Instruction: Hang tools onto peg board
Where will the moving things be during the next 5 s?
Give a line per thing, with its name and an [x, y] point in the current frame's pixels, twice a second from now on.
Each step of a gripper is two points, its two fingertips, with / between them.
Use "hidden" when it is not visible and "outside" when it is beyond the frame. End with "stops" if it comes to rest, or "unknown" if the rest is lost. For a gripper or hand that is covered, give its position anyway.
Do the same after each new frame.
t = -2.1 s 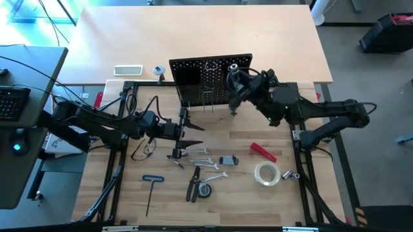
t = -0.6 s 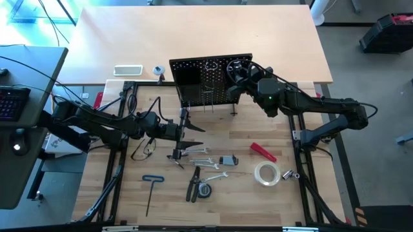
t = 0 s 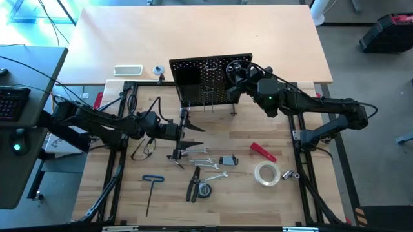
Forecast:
robot's left gripper: [205, 131]/[204, 142] [205, 131]/[204, 142] [205, 131]/[204, 142] [205, 131]/[204, 142] [199, 145]/[196, 154] [185, 166]/[180, 173] [188, 167]/[184, 174] [197, 156]/[192, 164] [199, 134]/[195, 142] [197, 154]/[192, 161] [196, 164]/[191, 171]
robot's right gripper: [233, 71]/[239, 68] [233, 71]/[239, 68] [232, 72]/[240, 68] [228, 74]/[235, 69] [231, 110]/[235, 102] [234, 160]/[235, 152] [230, 164]/[230, 157] [224, 153]/[224, 145] [246, 141]/[247, 133] [265, 163]/[267, 156] [286, 175]/[288, 168]

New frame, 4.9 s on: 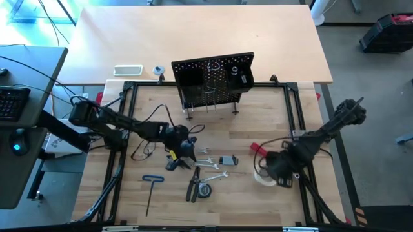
chrome socket: hidden hidden hidden hidden hidden [268, 153] [263, 120] [251, 92] [241, 81] [241, 78] hidden
robot's left gripper: [196, 163]/[191, 170] [197, 167]/[192, 174] [198, 167]/[192, 174] [198, 166]/[192, 173] [198, 165]/[193, 172] [201, 155]/[197, 162] [202, 136]/[200, 143] [202, 134]/[202, 140] stops
robot's right gripper: [282, 173]/[283, 166] [294, 185]/[296, 178] [296, 182]/[299, 176] [294, 182]/[296, 178] [293, 182]/[294, 179] [274, 160]/[275, 156] [267, 123]/[268, 118] [257, 88]/[258, 84] [245, 82]/[246, 79] [243, 84]/[244, 80] [241, 86]/[242, 82]

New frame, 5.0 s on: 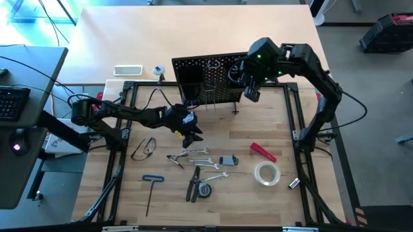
robot's right gripper: [241, 86]/[242, 82] [239, 85]/[240, 80] [238, 85]/[240, 79] [239, 79]/[241, 75] [240, 78]/[242, 73] [237, 76]/[239, 71] [248, 79]/[250, 74] [258, 115]/[257, 109] [264, 155]/[264, 150] [289, 175]/[289, 170] [295, 192]/[295, 183]

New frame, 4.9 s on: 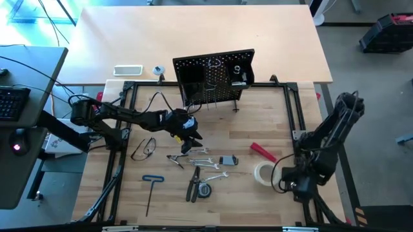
chrome socket: [294, 184] hidden hidden hidden hidden hidden [257, 89] [243, 68] stops
robot's right gripper: [294, 191]/[295, 182] [293, 189]/[293, 181] [290, 185]/[290, 178] [286, 185]/[287, 180] [279, 172]/[281, 168] [263, 137]/[265, 134] [253, 93]/[256, 89] [239, 72]/[243, 69] stops

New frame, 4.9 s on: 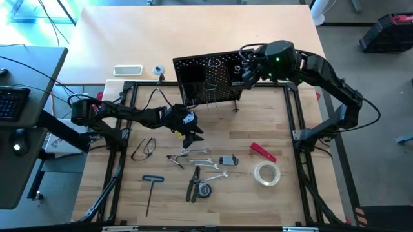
chrome socket: [246, 66] [244, 69] [236, 77] stops
hex key set in gray holder: [228, 160] [228, 160] [228, 160] [228, 160] [228, 160] [228, 160] [228, 160] [228, 160] [228, 160] [227, 160] [224, 148]
robot's left gripper: [203, 133]/[203, 139] [203, 133]/[203, 139] [203, 132]/[203, 138] [199, 126]/[199, 133] [189, 132]/[189, 139] [188, 139]/[187, 146] [189, 141]/[188, 148] [192, 140]/[192, 147] [193, 147]/[193, 154] [194, 146]/[193, 153] [194, 143]/[194, 150]
robot's right gripper: [241, 70]/[246, 67] [240, 70]/[245, 66] [240, 62]/[246, 57] [246, 78]/[249, 71] [251, 117]/[251, 108] [250, 143]/[248, 135] [239, 164]/[237, 157] [229, 164]/[228, 156] [227, 165]/[227, 155] [227, 164]/[227, 157] [226, 154]/[225, 146]

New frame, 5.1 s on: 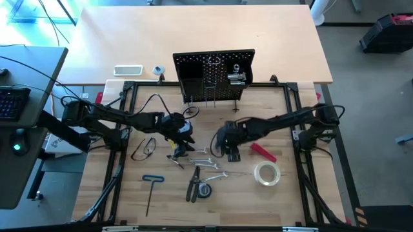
hex key set in gray holder: [223, 146] [216, 124] [220, 106] [232, 83] [239, 75] [239, 72] [240, 73] [240, 75] stops
robot's left gripper: [195, 143]/[194, 150] [197, 142]/[197, 149] [198, 138]/[198, 144] [199, 135]/[199, 142] [199, 134]/[199, 141] [199, 135]/[199, 141] [198, 136]/[198, 143] [198, 136]/[198, 143] [198, 136]/[198, 143] [188, 139]/[187, 145] [173, 148]/[172, 155]
robot's right gripper: [224, 149]/[224, 141] [218, 130]/[218, 122] [219, 112]/[219, 103] [229, 89]/[232, 79] [237, 81]/[241, 73] [237, 78]/[242, 71] [236, 80]/[242, 73] [237, 81]/[243, 72] [239, 76]/[246, 66] [251, 83]/[256, 71] [255, 117]/[257, 104]

